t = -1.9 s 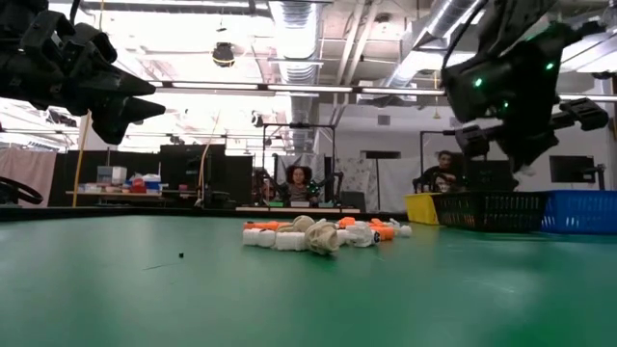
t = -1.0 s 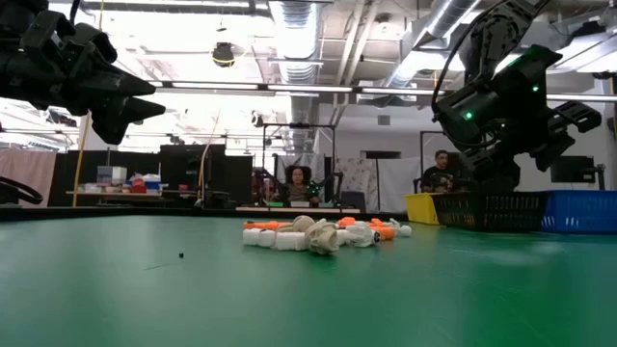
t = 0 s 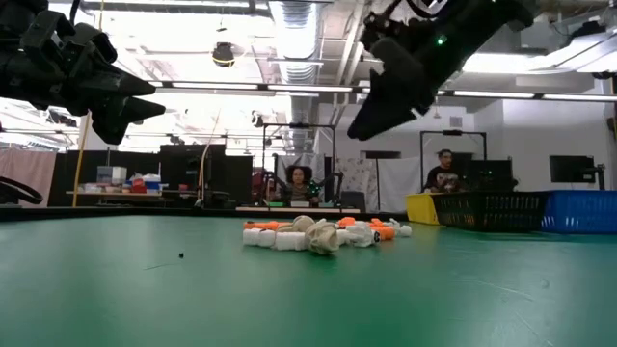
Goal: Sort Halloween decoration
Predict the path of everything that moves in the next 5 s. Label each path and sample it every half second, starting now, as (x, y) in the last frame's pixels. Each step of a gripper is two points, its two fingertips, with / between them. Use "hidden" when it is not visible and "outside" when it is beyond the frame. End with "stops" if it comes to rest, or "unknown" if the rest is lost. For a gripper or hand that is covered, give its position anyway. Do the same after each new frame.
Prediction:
small white decoration: (400, 229) (400, 229) (400, 229) (400, 229) (400, 229) (400, 229) hidden hidden hidden hidden (518, 173)
robot's right gripper: (349, 136)/(359, 139) (369, 141)/(374, 150) (396, 180)/(398, 185) (377, 218)/(380, 221) (390, 274)/(394, 273) (383, 263)/(385, 263) (364, 180)/(366, 183) (391, 113)/(392, 116) (441, 129)/(444, 130) (487, 161)/(491, 161) (520, 180)/(525, 180)

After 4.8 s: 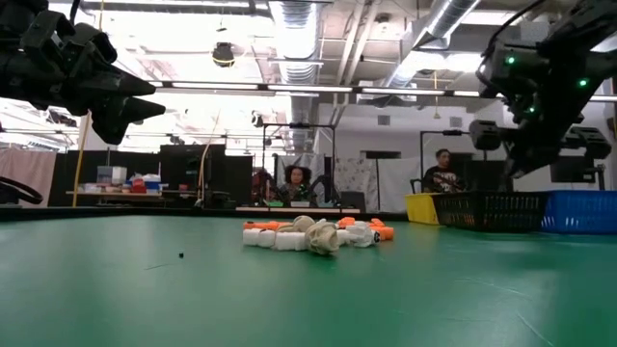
robot's left gripper: (163, 110)/(157, 93) (163, 110)/(157, 93) (163, 110)/(157, 93) (163, 110)/(157, 93) (163, 110)/(157, 93) (163, 110)/(157, 93) (166, 111)/(164, 93) (158, 80)/(147, 51) outside outside outside
robot's right gripper: (509, 174)/(515, 175) (529, 185)/(535, 185) (524, 187)/(544, 187) (406, 117)/(416, 125) (374, 128)/(377, 138) (324, 177)/(329, 180) (312, 169)/(320, 170) (333, 174)/(340, 177) (343, 193)/(352, 187) (317, 203)/(324, 199) (315, 208)/(319, 202)

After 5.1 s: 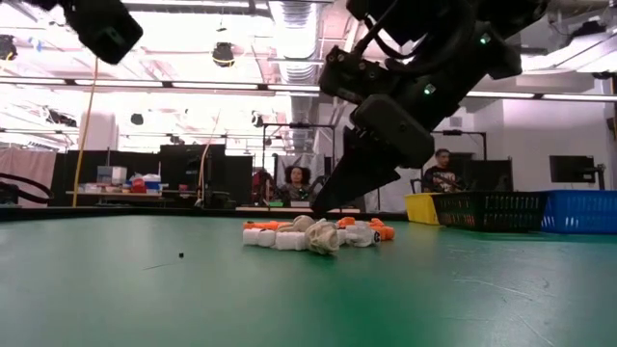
robot's left gripper: (133, 7)/outside (154, 63)/(133, 33) (157, 70)/(139, 41) (158, 70)/(140, 41) (186, 37)/(176, 6) (246, 51)/(237, 18) outside (294, 29)/outside (258, 22)/outside (188, 29)/outside (169, 75)/(155, 48)
robot's right gripper: (314, 209)/(318, 204) (318, 223)/(321, 218) (316, 243)/(318, 237) (313, 227)/(313, 226) (346, 129)/(348, 128) (460, 120)/(462, 119) (528, 149)/(532, 149) (527, 165)/(544, 162) (506, 174)/(536, 169) (442, 171)/(465, 172) (357, 97)/(372, 112)

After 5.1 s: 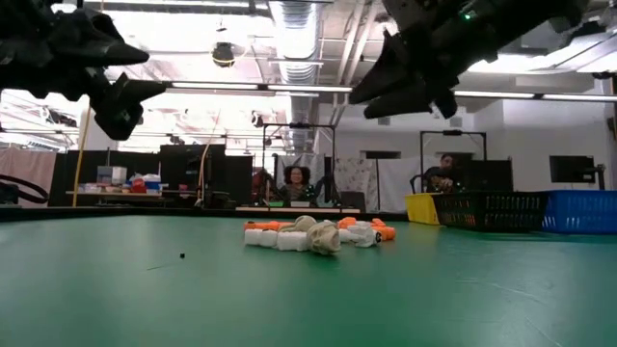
orange pumpkin decoration: (376, 225) (376, 225) (376, 225) (376, 225) (352, 225) (338, 219) (385, 178) (444, 156) (469, 167) (469, 186) (505, 222)
robot's left gripper: (166, 83)/(153, 56) (157, 93)/(140, 66) (157, 95)/(141, 69) (156, 100)/(141, 74) (157, 103)/(142, 77) (158, 103)/(143, 77) (159, 100)/(144, 74) (159, 99)/(145, 72) (158, 99)/(143, 72) stops
robot's right gripper: (351, 99)/(365, 114) (314, 159)/(330, 169) (330, 199)/(342, 196) (336, 222)/(344, 217) (348, 230)/(352, 226) (343, 224)/(343, 224) (388, 181)/(388, 181) (475, 148)/(475, 148) (483, 163)/(483, 163) (483, 185)/(484, 184) (496, 197)/(503, 194)

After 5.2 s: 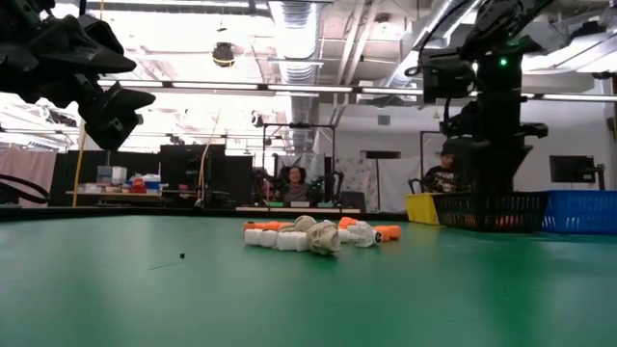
orange pumpkin decoration: (255, 228) (255, 228) (255, 228) (255, 228) (255, 228) (255, 228) (257, 228) hidden hidden (455, 165) hidden
robot's left gripper: (156, 95)/(141, 66) (156, 96)/(141, 66) (157, 94)/(142, 65) (158, 95)/(143, 67) (157, 96)/(142, 69) (158, 96)/(143, 68) (158, 98)/(143, 70) (158, 95)/(143, 67) (153, 89)/(136, 59) (158, 82)/(142, 54) (157, 83)/(140, 54)
robot's right gripper: (491, 196)/(505, 190) (389, 125)/(399, 131) (284, 143)/(293, 147) (237, 200)/(247, 199) (248, 211)/(257, 209) (245, 209)/(255, 208) (246, 234)/(254, 231) (246, 183)/(247, 183) (349, 111)/(351, 111) (452, 167)/(455, 167) (460, 187)/(474, 186)

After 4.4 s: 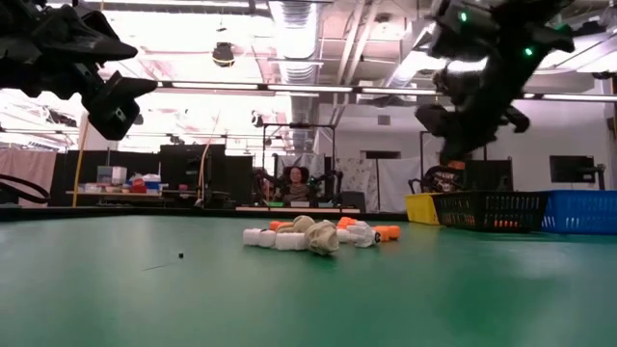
orange pumpkin decoration: (390, 232) (390, 232) (390, 232) (390, 232) (390, 232) (390, 232) hidden hidden hidden hidden (479, 187)
robot's right gripper: (442, 161)/(445, 160) (461, 186)/(471, 185) (412, 162)/(427, 163) (384, 171)/(400, 176) (362, 213)/(382, 216) (381, 245)/(394, 246) (391, 214)/(395, 214) (441, 140)/(444, 140) (486, 173)/(490, 172) (478, 176)/(484, 176) (468, 180)/(483, 182)

